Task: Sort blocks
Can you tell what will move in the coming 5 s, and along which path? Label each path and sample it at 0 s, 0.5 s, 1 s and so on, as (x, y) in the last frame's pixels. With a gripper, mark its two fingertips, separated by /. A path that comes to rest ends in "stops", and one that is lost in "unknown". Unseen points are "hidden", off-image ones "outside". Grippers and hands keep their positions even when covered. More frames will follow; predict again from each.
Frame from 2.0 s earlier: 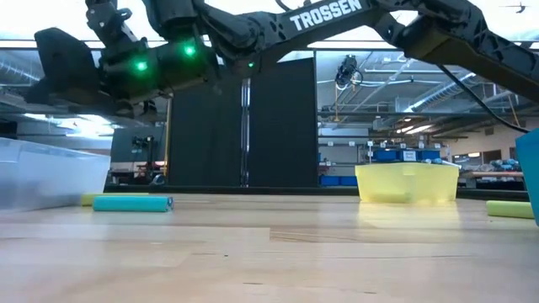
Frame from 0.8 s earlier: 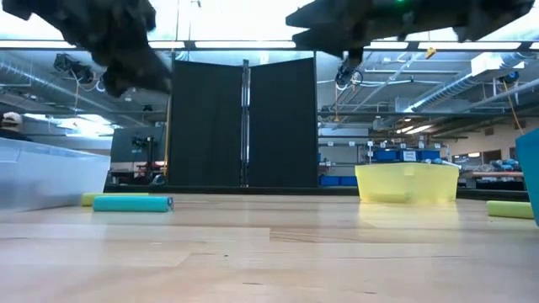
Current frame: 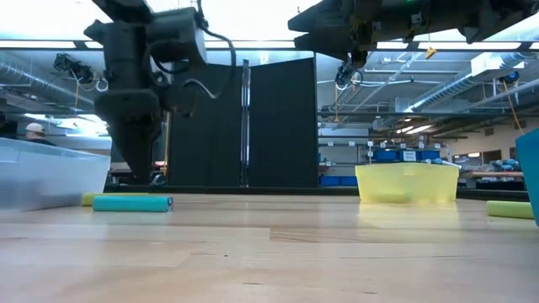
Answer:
yellow cylinder block: (115, 199) (116, 199) (149, 187) (291, 134) (377, 139) (386, 186) (384, 197) stops
teal cylinder block: (133, 204) (133, 204) (133, 204) (133, 204) (133, 204) (133, 204) (133, 204) (133, 204) (133, 204) (134, 203) (158, 181)
robot's left gripper: (147, 182)/(145, 183) (133, 208)/(126, 212) (133, 209)/(129, 211) (295, 130)/(299, 129) (389, 121)/(396, 117) (389, 132)/(408, 123) (322, 71)/(324, 68) (202, 11)/(202, 8) outside outside outside
robot's right gripper: (287, 27)/(293, 43) (287, 26)/(293, 42) (287, 25)/(293, 41) outside outside outside outside outside/(225, 1) (115, 137)/(142, 147) (137, 217)/(159, 213) (155, 208)/(164, 205)

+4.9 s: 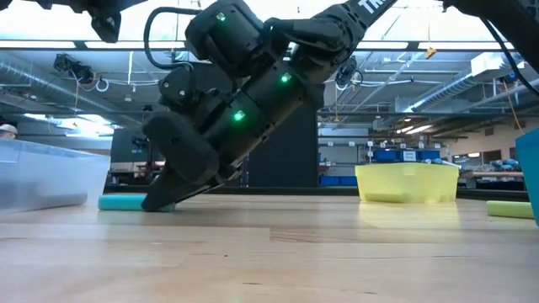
teal cylinder block: (137, 203) (239, 94) (528, 83) hidden hidden hidden hidden hidden hidden hidden hidden
robot's left gripper: outside outside (148, 4)/outside (147, 9)/(144, 3) (139, 15)/(139, 15) (122, 52)/(122, 52) (122, 66)/(121, 66) (131, 72)/(131, 72) (140, 79)/(138, 77) (147, 64)/(146, 61) (146, 64)/(146, 61)
robot's right gripper: (151, 216)/(162, 213) (254, 102)/(251, 104) outside outside outside (435, 45)/(435, 45) (458, 67)/(458, 67) (459, 59)/(459, 59) stops

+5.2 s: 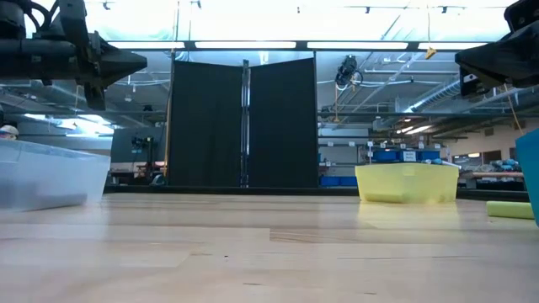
yellow cylinder block: (517, 210) (517, 210) (517, 210) (517, 210) (517, 210) (517, 210) (517, 210) (517, 210) (518, 209) (521, 209) (510, 174)
robot's left gripper: (146, 64)/(146, 61) (146, 60)/(146, 57) (152, 38)/(151, 33) (288, 49)/(289, 46) (379, 112)/(381, 109) (427, 142)/(436, 137) (477, 156)/(484, 155) (486, 166)/(492, 167) (507, 188)/(514, 192) (514, 217)/(525, 224) (507, 210)/(515, 215)
robot's right gripper: (461, 57)/(457, 59) (461, 57)/(457, 59) (461, 57)/(457, 59) (460, 56)/(456, 58) outside outside outside outside outside stops

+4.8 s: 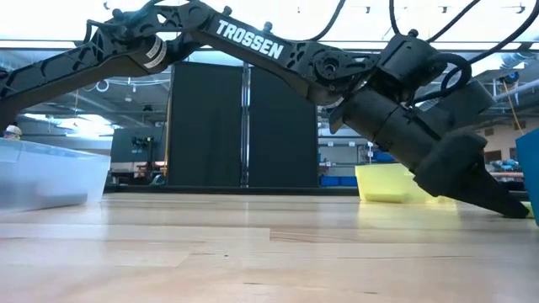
yellow cylinder block: (526, 210) (486, 119) (408, 190) (408, 192) stops
robot's left gripper: (521, 213)/(528, 218) (465, 132)/(474, 133) (394, 154)/(411, 150) (400, 85)/(408, 82) (411, 9)/(412, 9) (257, 25)/(257, 25) (169, 66)/(169, 66) (154, 78)/(154, 78) (140, 76)/(140, 76) (140, 78)/(140, 77) (141, 73)/(140, 72)
robot's right gripper: outside outside outside outside outside (430, 25)/(430, 25) (442, 49)/(442, 49) (457, 43)/(457, 44) (461, 50)/(461, 50) (461, 58)/(457, 59) (460, 58)/(457, 59)

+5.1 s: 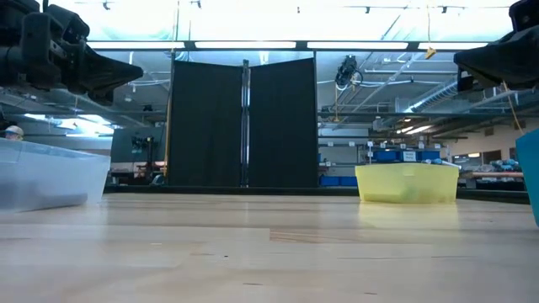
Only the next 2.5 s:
robot's left gripper: (141, 72)/(140, 72) (141, 72)/(140, 71) (141, 72)/(140, 71) outside outside outside
robot's right gripper: (460, 58)/(457, 59) (435, 49)/(434, 51) (446, 47)/(443, 48) stops

